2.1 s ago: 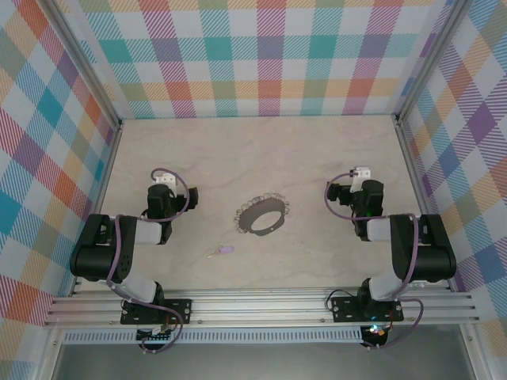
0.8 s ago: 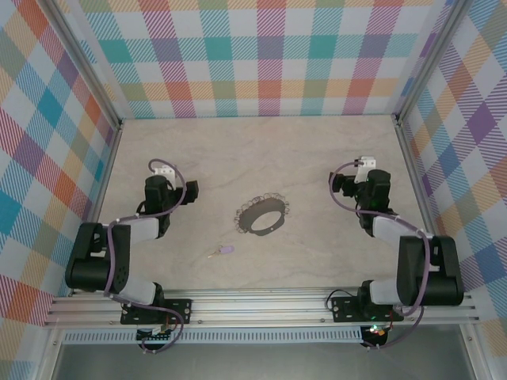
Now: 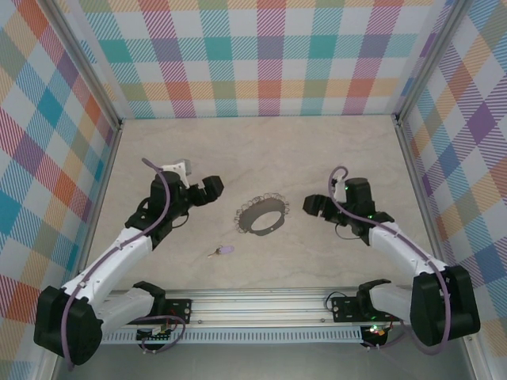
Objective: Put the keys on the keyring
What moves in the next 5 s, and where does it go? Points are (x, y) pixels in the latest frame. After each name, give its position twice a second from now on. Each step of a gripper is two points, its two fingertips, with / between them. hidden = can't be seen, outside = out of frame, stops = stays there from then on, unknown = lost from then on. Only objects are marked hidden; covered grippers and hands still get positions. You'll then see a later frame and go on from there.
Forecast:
robot's left gripper: (196, 186)/(219, 180) (203, 198)/(226, 192) (206, 201)/(230, 195) (206, 201)/(230, 196) (206, 201)/(230, 196) (206, 201)/(230, 196) (206, 200)/(230, 195) (208, 200)/(232, 195) (208, 200)/(232, 195) (201, 204)/(226, 197) (198, 207)/(223, 200)
robot's right gripper: (305, 203)/(320, 208) (285, 217)/(300, 222) (279, 212)/(293, 216) (274, 208)/(288, 212) (270, 202)/(283, 204) (271, 204)/(286, 205) (269, 208)/(283, 209) (267, 222)/(281, 222) (270, 226)/(282, 225) (259, 223)/(270, 220) (271, 222)/(281, 219)

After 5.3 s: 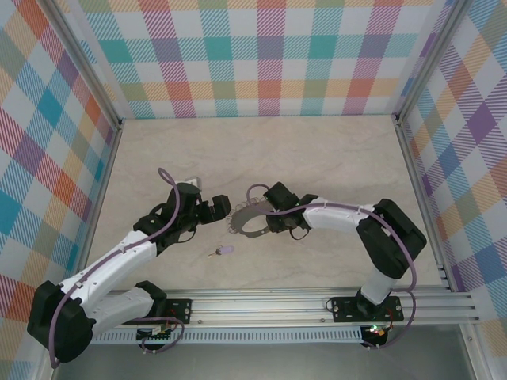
grey metal keyring holder with small rings: (253, 217) (253, 217) (253, 217) (253, 217) (253, 217) (254, 217) (255, 216) (256, 206) (257, 197) (258, 193) (258, 197)
robot's left gripper: (200, 209)/(226, 203) (201, 210)/(227, 203) (202, 210)/(227, 204) (202, 210)/(228, 203) (202, 209)/(228, 203) (203, 208)/(229, 201) (205, 205)/(230, 199) (212, 171)/(236, 170) (238, 168)/(246, 171) (256, 168)/(260, 171) (262, 166)/(266, 168)
robot's right gripper: (273, 223)/(281, 220) (275, 217)/(280, 215) (275, 216)/(279, 215) (276, 218)/(280, 216) (278, 217)/(281, 216) (279, 216)/(280, 215) (280, 213)/(280, 213) (272, 175)/(272, 175) (270, 169)/(271, 169) stops

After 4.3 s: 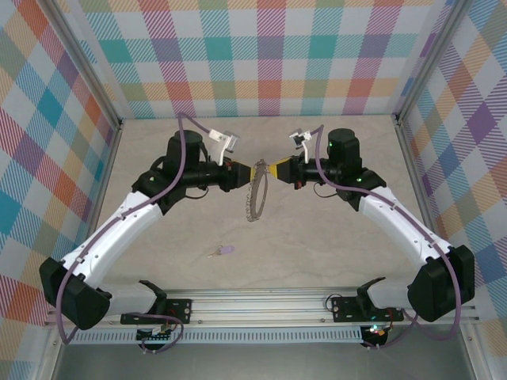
grey metal keyring holder with small rings: (257, 191) (258, 195) (258, 198) (260, 199) (263, 198) (266, 197) (265, 198) (263, 200) (262, 201) (273, 198) (288, 194)
robot's left gripper: (250, 169)/(255, 172) (259, 166)/(263, 169) (264, 165)/(268, 167) (268, 166)/(269, 166) (267, 172)/(270, 174) (266, 176)/(268, 179) (260, 168)/(263, 171) (264, 171)/(267, 174) (269, 172)/(270, 173) (272, 175)/(272, 175) (275, 171)/(275, 172)
robot's right gripper: (270, 168)/(270, 168) (270, 171)/(270, 171) (269, 170)/(269, 170) (269, 171)/(269, 171) (270, 172)/(270, 172) (271, 172)/(271, 172) (272, 172)/(272, 172) (271, 172)/(271, 172) (272, 172)/(272, 172) (273, 171)/(273, 171) (287, 162)/(291, 161)

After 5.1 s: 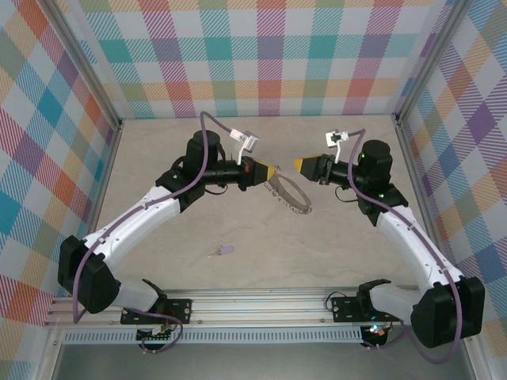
grey metal keyring holder with small rings: (288, 192) (283, 195) (282, 196) (280, 195) (280, 193) (281, 192) (283, 193) (282, 195) (279, 197) stops
robot's right gripper: (294, 162)/(298, 161) (285, 171)/(286, 170) (282, 169)/(282, 168) (287, 171)/(287, 170) (284, 172)/(285, 171) (282, 173)/(283, 171) (289, 171)/(290, 169) (288, 170)/(289, 168) (283, 172)/(283, 171) stops

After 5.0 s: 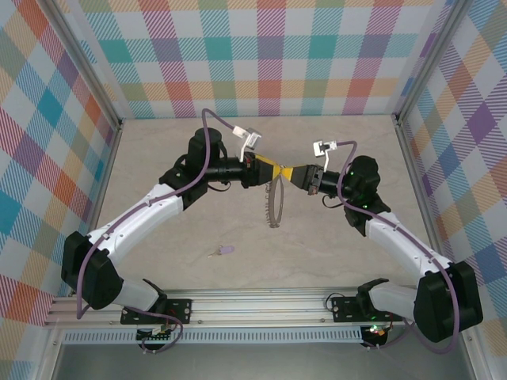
grey metal keyring holder with small rings: (275, 196) (276, 195) (282, 197) (285, 201) (281, 202) (281, 196) (280, 195) (279, 197) (278, 198) (279, 199) (283, 198)
robot's left gripper: (276, 166)/(280, 170) (254, 154)/(268, 162) (251, 163)/(266, 169) (243, 168)/(262, 172) (238, 166)/(260, 170) (238, 151)/(261, 153) (249, 166)/(260, 169) (268, 171)/(270, 175) (274, 175)/(276, 178) (280, 176)/(281, 180) (281, 177)/(281, 177)
robot's right gripper: (282, 171)/(282, 171) (285, 170)/(285, 170) (293, 175)/(293, 175) (292, 183)/(292, 183) (290, 183)/(290, 183) (291, 179)/(291, 179) (294, 177)/(295, 177) (290, 180)/(290, 180) (286, 181)/(286, 181) stops

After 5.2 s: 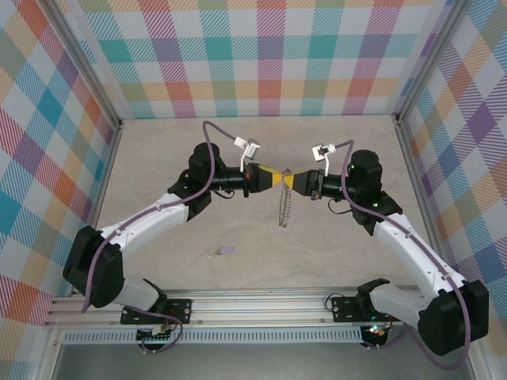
grey metal keyring holder with small rings: (285, 198) (289, 201) (286, 203) (284, 203) (285, 189) (296, 176) (311, 164) (297, 166) (288, 166) (288, 163) (293, 158)
robot's left gripper: (281, 177)/(281, 177) (283, 178)/(283, 178) (283, 179)/(283, 179) (284, 180)/(284, 180) (279, 165)/(286, 174) (280, 102)/(290, 113) (281, 126)/(286, 132) (283, 126)/(285, 130) (287, 128)/(289, 132) (288, 129)/(290, 133) (288, 131)/(291, 137)
robot's right gripper: (285, 179)/(286, 179) (294, 175)/(300, 173) (290, 179)/(293, 178) (287, 180)/(287, 180) (292, 174)/(292, 174) (305, 143)/(305, 143) (312, 130)/(312, 130) (303, 130)/(303, 130) (298, 134)/(298, 133) stops

